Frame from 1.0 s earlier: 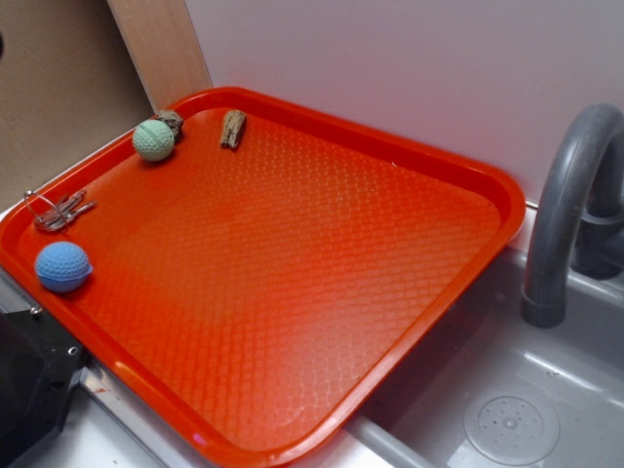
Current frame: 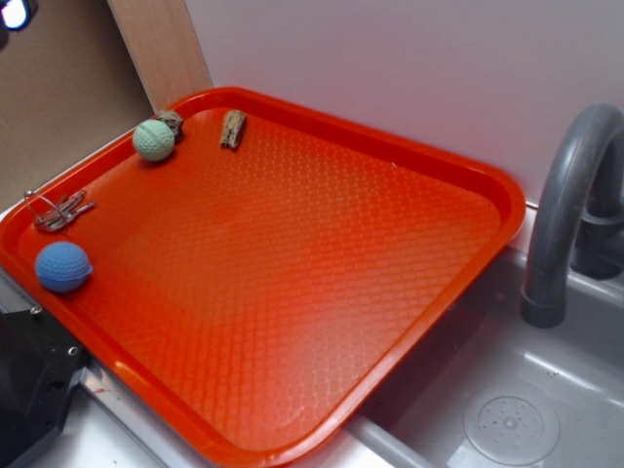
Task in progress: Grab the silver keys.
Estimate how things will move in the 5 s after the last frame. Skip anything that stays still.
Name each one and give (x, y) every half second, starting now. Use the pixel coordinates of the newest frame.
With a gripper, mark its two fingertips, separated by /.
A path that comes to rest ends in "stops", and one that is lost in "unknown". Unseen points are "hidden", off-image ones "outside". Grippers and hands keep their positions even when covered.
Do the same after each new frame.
silver keys on a wire ring: (59, 212) (59, 212) (59, 212) (59, 212) (59, 212) (59, 212) (59, 212) (59, 212) (59, 212) (68, 199) (81, 177)
robot's right gripper: (19, 27)/outside (18, 33)/outside (22, 32)/outside (22, 32)/outside (46, 84)/outside (46, 118)/outside (63, 166)/(1, 201) (57, 187)/outside (55, 206)/(14, 233) (54, 197)/(35, 210) (55, 184)/(40, 194)

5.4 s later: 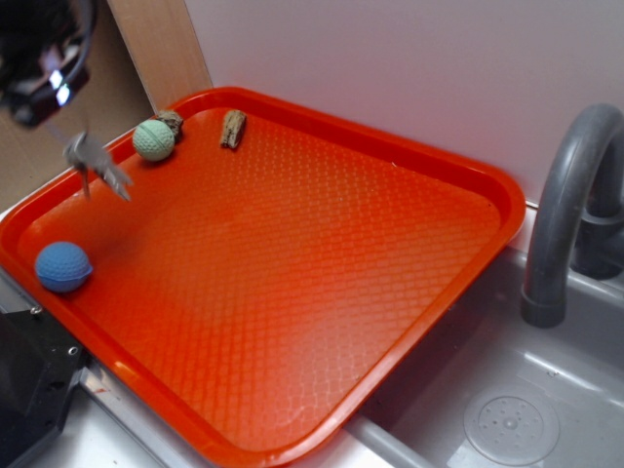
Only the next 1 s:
silver keys on a wire ring: (92, 160) (108, 93) (103, 52)
robot's right gripper: (73, 102)/(60, 114) (105, 8)/(101, 10) (76, 6)/(80, 6)

